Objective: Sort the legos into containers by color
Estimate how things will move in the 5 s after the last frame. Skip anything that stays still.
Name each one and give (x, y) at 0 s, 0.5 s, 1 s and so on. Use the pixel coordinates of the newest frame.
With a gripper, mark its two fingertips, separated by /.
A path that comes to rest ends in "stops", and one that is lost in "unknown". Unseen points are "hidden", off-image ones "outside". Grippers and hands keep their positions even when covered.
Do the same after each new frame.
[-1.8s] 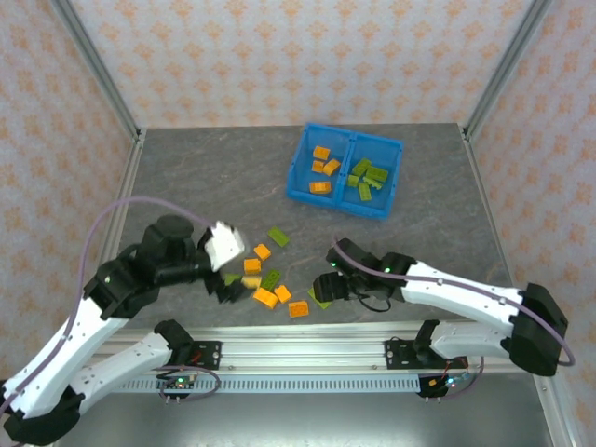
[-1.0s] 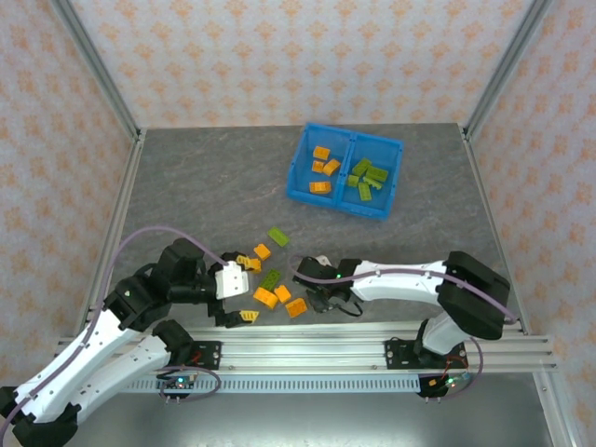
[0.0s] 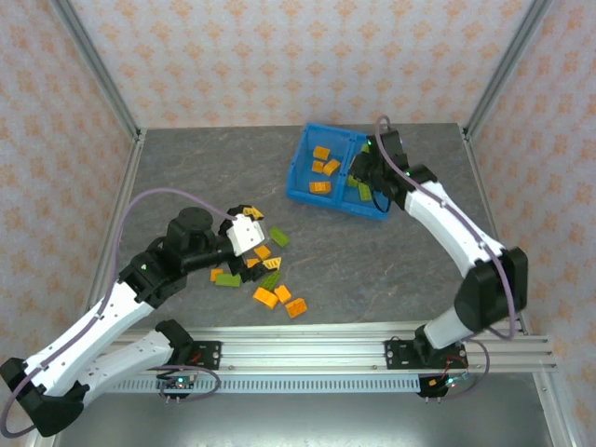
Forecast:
green lego brick: (364, 152) (359, 163) (356, 171) (356, 171) (356, 171) (356, 171) (356, 171) (356, 171) (356, 171) hidden (356, 171)
green lego brick: (278, 237) (278, 237) (278, 237) (278, 237) (278, 237) (278, 237) (277, 239) hidden hidden hidden (361, 191)
robot's left gripper: (264, 218)/(280, 257) (261, 221)/(276, 261) (262, 225)/(278, 262) (244, 215)/(274, 211) (262, 232)/(283, 221) (270, 239)/(287, 230) (273, 241)/(282, 237) (320, 195)/(330, 193) (360, 168)/(370, 169) (357, 171)/(378, 174) (308, 155)/(339, 160)
robot's right gripper: (359, 165)/(367, 169) (365, 154)/(373, 159) (366, 156)/(381, 163) (344, 213)/(367, 217) (342, 226)/(365, 231) (349, 227)/(373, 233) (349, 229)/(373, 235) (362, 224)/(385, 233) (377, 227)/(401, 238) (379, 230)/(404, 241) (368, 231)/(391, 239)

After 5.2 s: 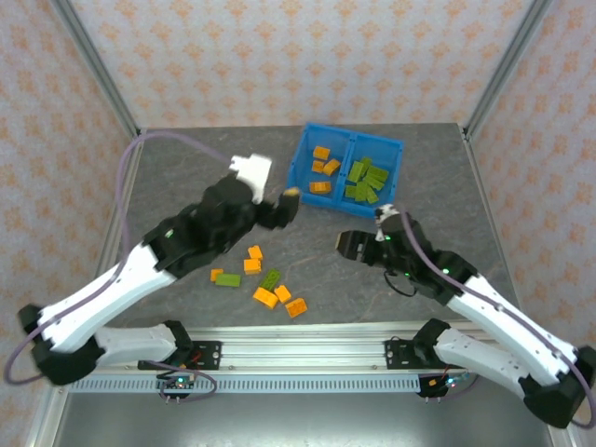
green lego brick: (270, 279) (270, 279) (270, 279) (269, 277) (267, 270) hidden hidden hidden (265, 267) stops
green lego brick: (228, 279) (228, 279) (228, 279) (227, 277) (223, 266) (223, 266) (223, 266) (223, 266) (223, 266) hidden hidden
orange lego brick: (296, 307) (296, 307) hidden hidden (278, 283) hidden hidden hidden hidden (312, 176) hidden
small orange lego brick: (282, 293) (282, 293) hidden hidden hidden (296, 241) stops
robot's left gripper: (258, 177)/(294, 190) (239, 267)/(249, 307) (243, 282)/(246, 323) (244, 282)/(247, 323) (244, 278)/(249, 319) (241, 276)/(247, 317) (241, 276)/(247, 317) (242, 274)/(249, 315) (244, 233)/(264, 274) (250, 240)/(267, 278) (256, 256)/(264, 296)
robot's right gripper: (342, 240)/(365, 244) (294, 317)/(319, 305) (285, 314)/(301, 307) (285, 304)/(296, 299) (275, 270)/(305, 261) (274, 289)/(293, 276) (273, 288)/(288, 278) (274, 256)/(288, 250) (307, 157)/(321, 159) (305, 158)/(324, 160) (287, 212)/(314, 219)

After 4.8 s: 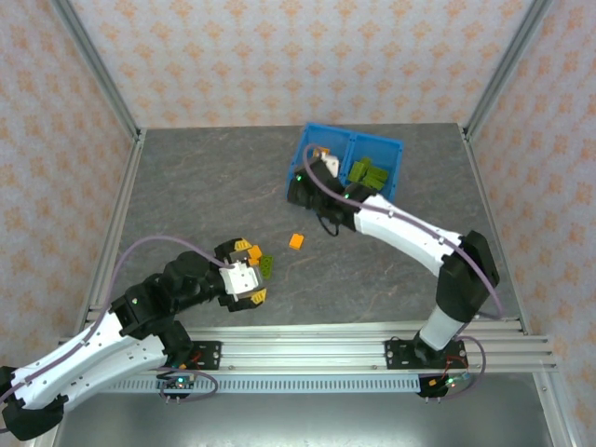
green lego brick: (265, 267) (265, 267) (265, 267) (265, 267) (265, 267) (265, 267) (265, 267) (266, 268) (272, 269) (277, 264) hidden
small orange lego brick: (296, 241) hidden hidden hidden (320, 174) (321, 175) (321, 176) (321, 176) (321, 176) (321, 176) hidden
orange lego brick: (250, 266) (250, 266) (250, 266) (250, 266) (250, 266) (250, 266) (250, 266) (246, 269) (228, 280) (219, 291) (219, 291)
robot's left gripper: (252, 249)/(265, 287) (257, 259)/(263, 299) (257, 259)/(263, 299) (245, 246)/(260, 285) (234, 235)/(258, 267) (222, 213)/(257, 229) (249, 253)/(268, 254) (258, 258)/(274, 260) (264, 267)/(278, 268) (282, 246)/(293, 246) (366, 165)/(377, 165)
robot's right gripper: (298, 188)/(322, 193) (286, 234)/(310, 240) (297, 238)/(306, 240) (301, 168)/(310, 171) (307, 154)/(324, 158) (319, 152)/(343, 157) (336, 233)/(357, 237) (335, 235)/(356, 240) (335, 234)/(356, 241) (341, 244)/(361, 251) (381, 226)/(401, 238)

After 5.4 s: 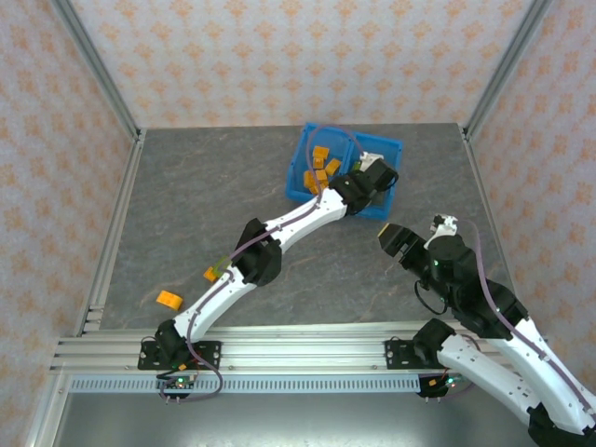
small orange lego brick: hidden (255, 252) (255, 252) hidden hidden hidden hidden hidden (323, 172) stops
robot's left gripper: (361, 184)/(376, 187) (344, 164)/(367, 167) (230, 225)/(266, 240) (190, 249)/(224, 262) (195, 253)/(228, 266) (239, 253)/(266, 275) (250, 247)/(277, 271) (219, 243)/(255, 252) (201, 276)/(235, 269) (212, 292)/(232, 285) (221, 278)/(231, 275)
robot's right gripper: (385, 228)/(404, 241) (374, 232)/(396, 243) (307, 246)/(332, 246) (247, 261)/(271, 251) (252, 255)/(261, 251) (294, 215)/(303, 214) (322, 160)/(330, 162) (306, 162)/(322, 165) (304, 184)/(333, 187) (317, 227)/(347, 231) (320, 228)/(350, 232)

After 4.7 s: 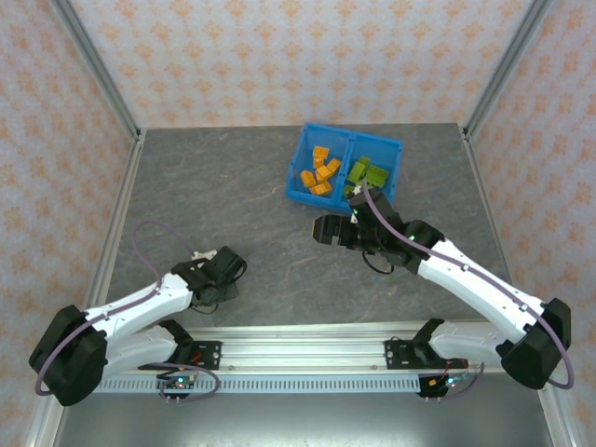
green lego brick: hidden (223, 266) (223, 266) hidden (223, 266) (224, 267) (224, 267) (233, 265) (246, 246) hidden hidden
small orange lego brick: hidden (210, 275) (210, 275) hidden hidden hidden (214, 276) (225, 281) (228, 281) (228, 281) hidden
robot's left gripper: (215, 292)/(228, 288) (250, 228)/(260, 225) (315, 154)/(325, 154) (307, 158)/(325, 159) (260, 159)/(286, 157) (202, 248)/(231, 249) (217, 264)/(237, 265) (228, 266)/(238, 265) (249, 230)/(260, 229) (356, 181)/(367, 182) (362, 172)/(382, 176)
robot's right gripper: (319, 229)/(349, 233) (326, 225)/(357, 231) (336, 219)/(367, 227) (337, 218)/(368, 226) (335, 221)/(366, 228) (328, 232)/(359, 237) (328, 232)/(358, 238) (326, 230)/(356, 236) (329, 227)/(359, 234) (375, 223)/(406, 237) (377, 226)/(408, 240)

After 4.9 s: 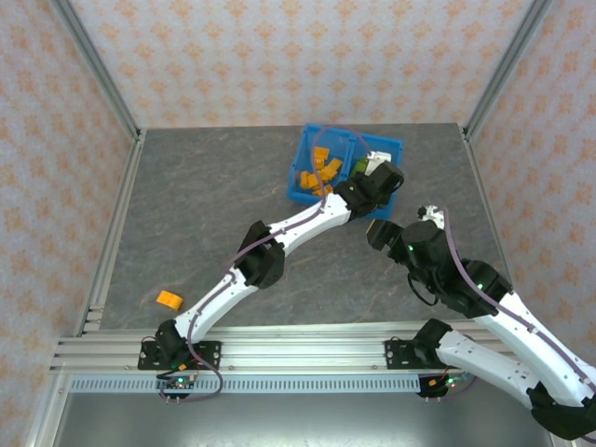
long orange lego brick: (170, 300) hidden hidden (170, 300) (170, 300) (170, 300) (170, 300) (170, 300) (170, 299) (172, 298) (178, 289)
small orange lego brick: hidden (228, 281) hidden hidden hidden hidden hidden hidden (317, 162) hidden hidden
robot's left gripper: (364, 177)/(382, 181) (317, 155)/(344, 160) (167, 239)/(207, 238) (146, 255)/(189, 250) (147, 256)/(190, 250) (177, 252)/(216, 251) (177, 248)/(216, 242) (166, 259)/(191, 243) (153, 292)/(170, 265) (155, 304)/(168, 279) (162, 292)/(170, 279)
robot's right gripper: (377, 226)/(408, 240) (366, 230)/(396, 241) (253, 270)/(285, 266) (219, 284)/(249, 275) (232, 278)/(244, 275) (267, 259)/(275, 258) (311, 159)/(320, 161) (305, 155)/(327, 158) (303, 134)/(332, 137) (296, 147)/(327, 148) (294, 151)/(325, 151)

